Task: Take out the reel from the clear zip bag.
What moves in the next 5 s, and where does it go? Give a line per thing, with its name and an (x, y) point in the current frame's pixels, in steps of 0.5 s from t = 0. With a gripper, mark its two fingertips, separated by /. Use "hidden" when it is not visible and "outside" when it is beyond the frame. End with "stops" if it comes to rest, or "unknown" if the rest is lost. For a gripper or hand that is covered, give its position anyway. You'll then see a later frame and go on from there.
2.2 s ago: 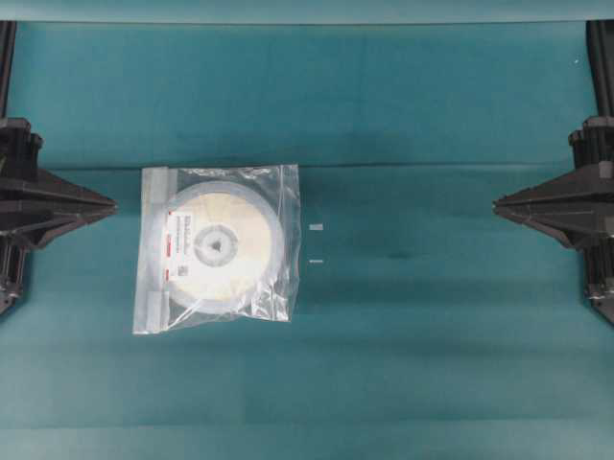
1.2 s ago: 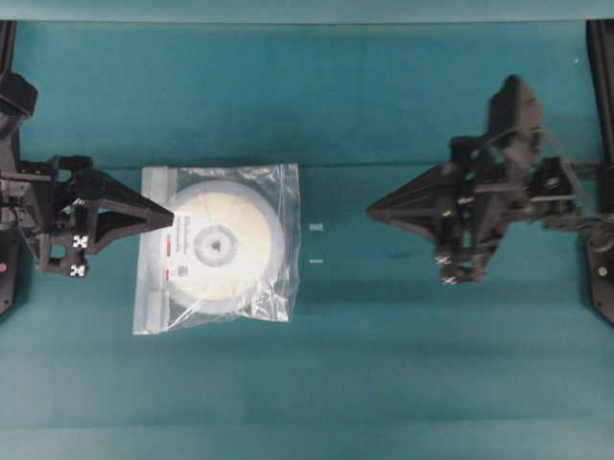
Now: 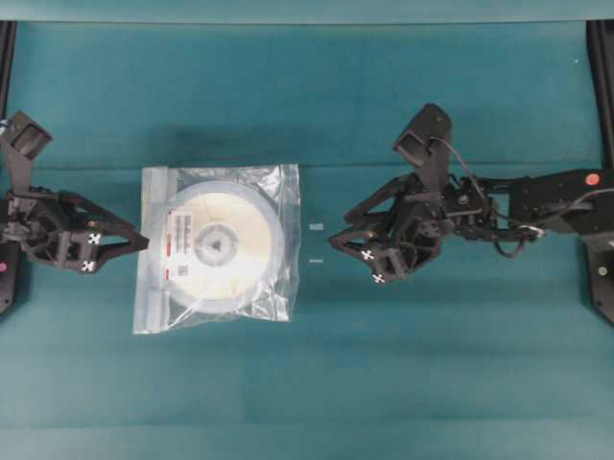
robot's left gripper: (134, 222)/(151, 245) (124, 232)/(145, 253) (127, 232)/(149, 251) (141, 234)/(162, 253) (162, 240)/(165, 243) (156, 238)/(156, 239) stops
robot's right gripper: (324, 245)/(349, 212) (321, 247)/(346, 214) (323, 255)/(348, 222) (323, 260)/(348, 226) (323, 263)/(348, 229) (317, 263)/(343, 230) (284, 249)/(316, 224) (265, 248)/(299, 228) (255, 248)/(290, 229) (255, 247)/(287, 230) (273, 238)/(284, 233)

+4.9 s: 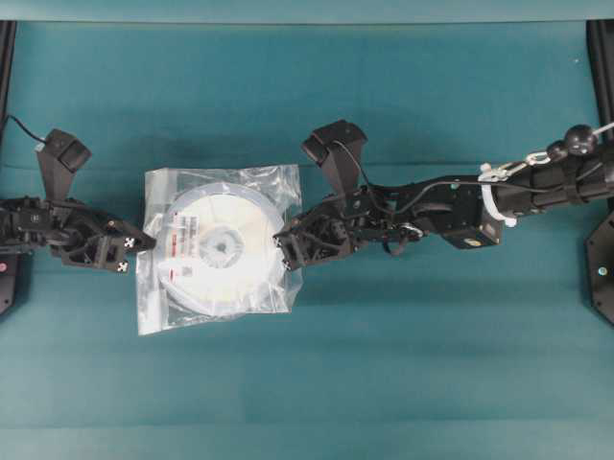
white component reel: (222, 249) (230, 248) (252, 248) (280, 248) (310, 249) (334, 249) (358, 250) (379, 250) (388, 250) stops
robot's right gripper: (274, 239)/(284, 233) (280, 235)/(289, 231) (307, 237)/(314, 233) (341, 240)/(346, 237) (370, 241)/(375, 239) (390, 243)/(395, 240) (418, 240)/(423, 238) (438, 241)/(443, 238) (450, 242)/(455, 239) (451, 242)/(455, 240) (435, 248)/(469, 234)

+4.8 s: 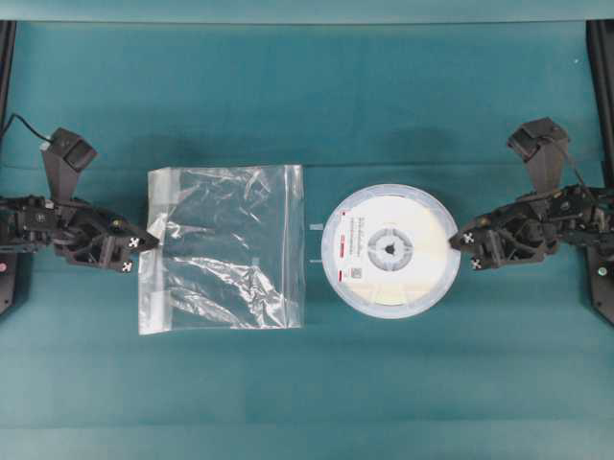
robot's left gripper: (157, 239)/(158, 239) (156, 238)/(158, 240) (149, 227)/(176, 250) (139, 220)/(168, 244) (124, 191)/(141, 234) (130, 210)/(133, 266) (136, 202)/(135, 265) stops
robot's right gripper: (443, 245)/(462, 237) (435, 248)/(468, 234) (431, 247)/(464, 232) (412, 241)/(442, 218) (407, 235)/(432, 203) (428, 261)/(432, 200) (447, 257)/(449, 190) (453, 254)/(456, 187) stops

